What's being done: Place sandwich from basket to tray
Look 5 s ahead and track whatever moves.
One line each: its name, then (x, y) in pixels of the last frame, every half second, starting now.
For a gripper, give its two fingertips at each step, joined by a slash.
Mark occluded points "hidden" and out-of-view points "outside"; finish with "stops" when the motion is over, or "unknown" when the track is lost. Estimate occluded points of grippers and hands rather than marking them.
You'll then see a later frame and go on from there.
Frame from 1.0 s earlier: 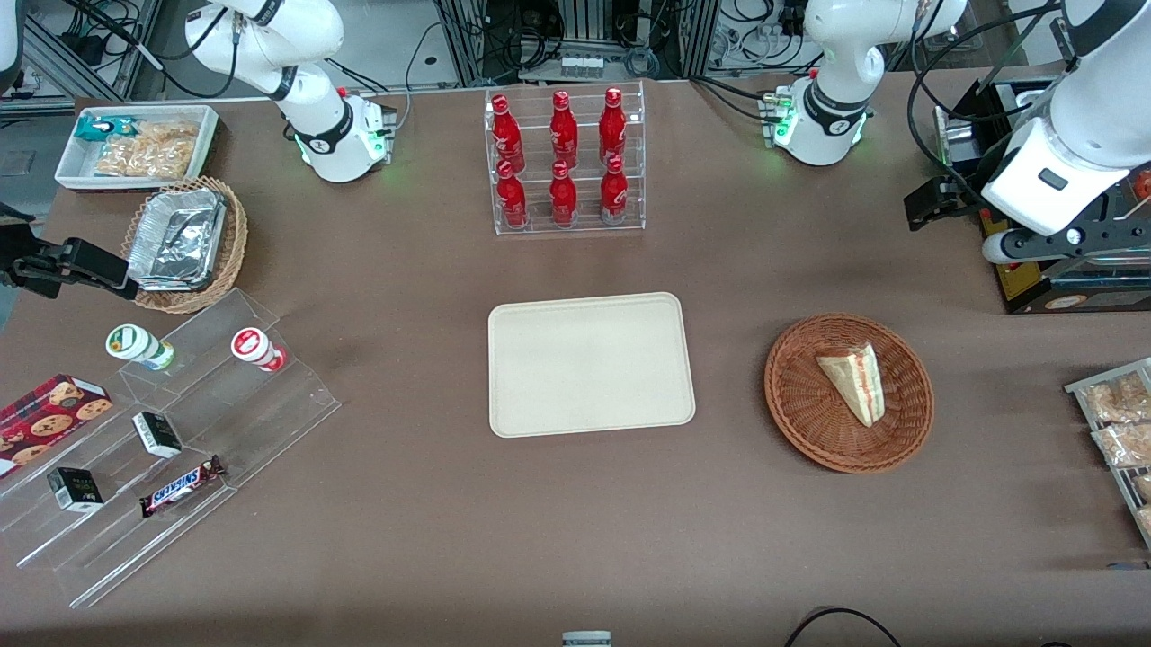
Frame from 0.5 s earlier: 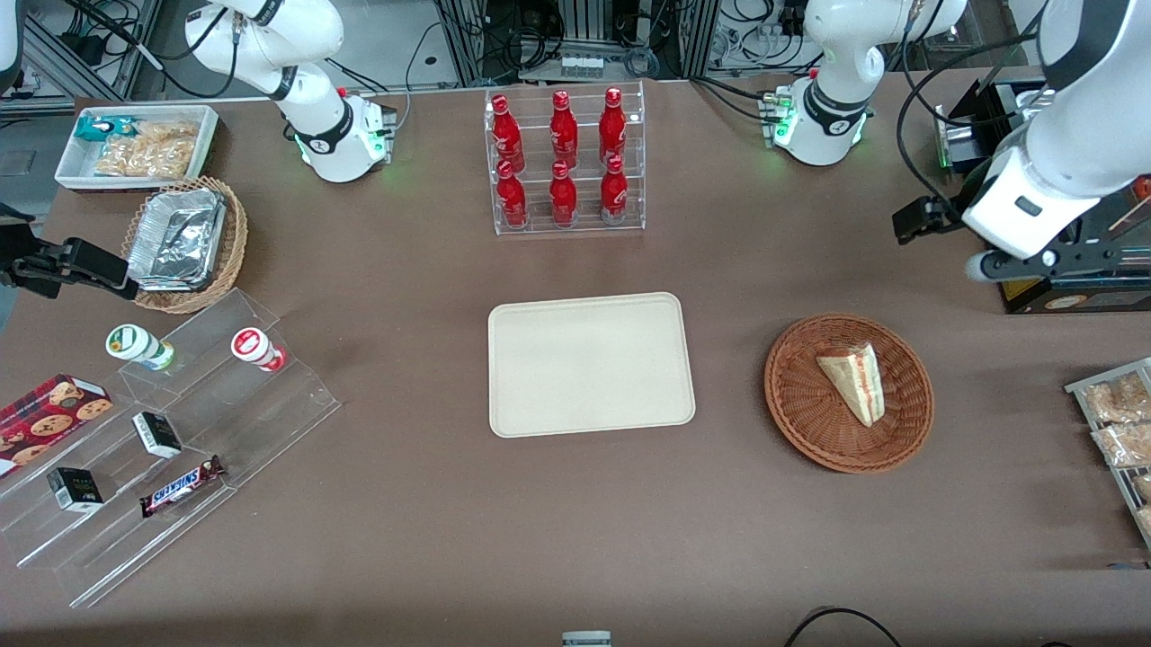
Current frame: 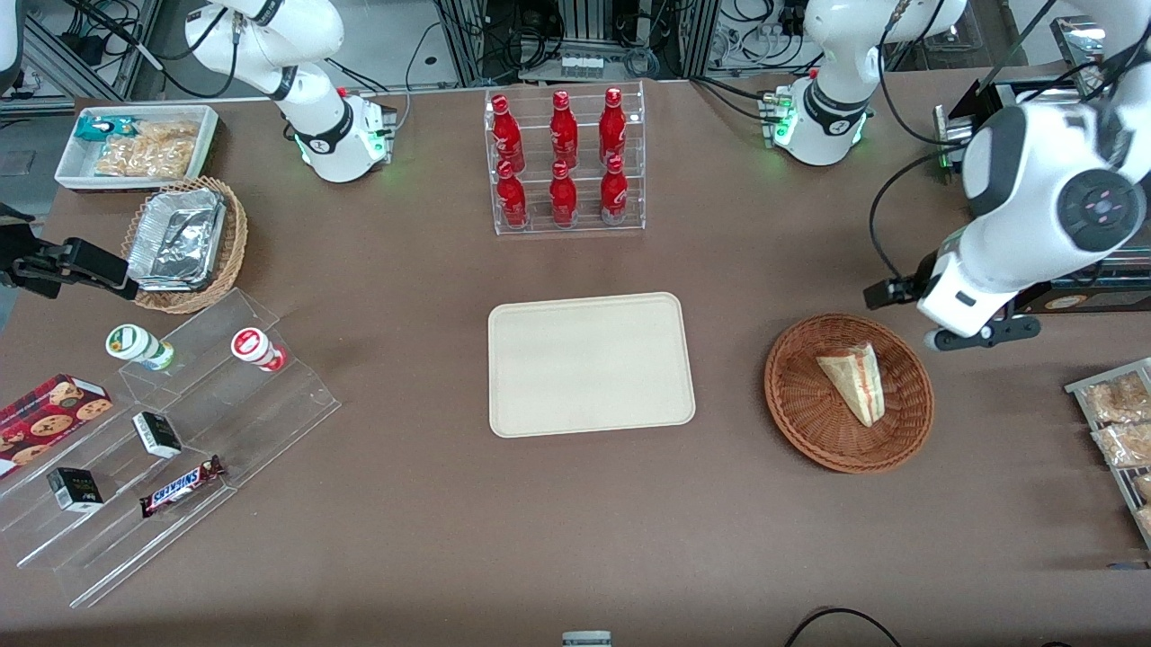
triangular sandwich: (854, 381) (854, 381) (855, 383) (858, 389) (861, 394) (760, 390) (647, 387) (594, 391) (585, 391) stops
gripper: (874, 302)/(933, 292) (835, 345)/(876, 319) (836, 363)/(872, 335) (840, 363)/(860, 347) (859, 366)/(865, 363) (763, 359)/(769, 358) (647, 349)/(653, 348) (590, 360)/(595, 359) (572, 362)/(593, 357) (583, 397)/(631, 382) (580, 401)/(629, 385)

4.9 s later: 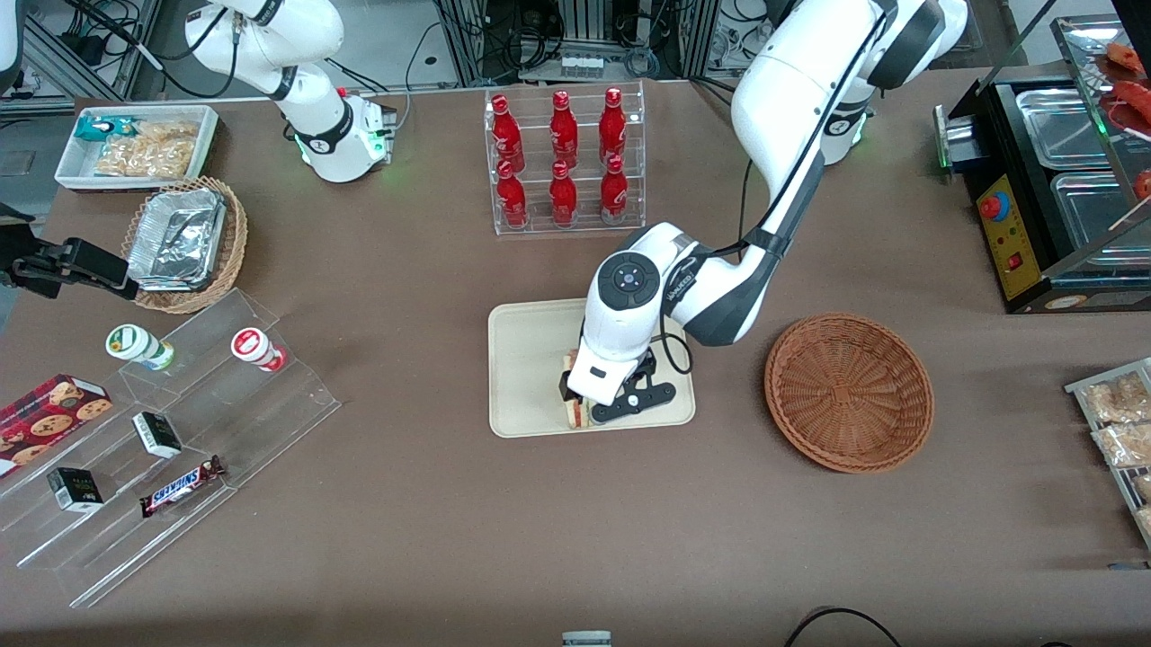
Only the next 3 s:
gripper: (580, 400)/(629, 384) (631, 393)/(686, 375) (792, 346)/(858, 335) (890, 284)/(961, 276) (905, 258)/(976, 248) (911, 241)/(984, 231) (900, 246)/(972, 237)

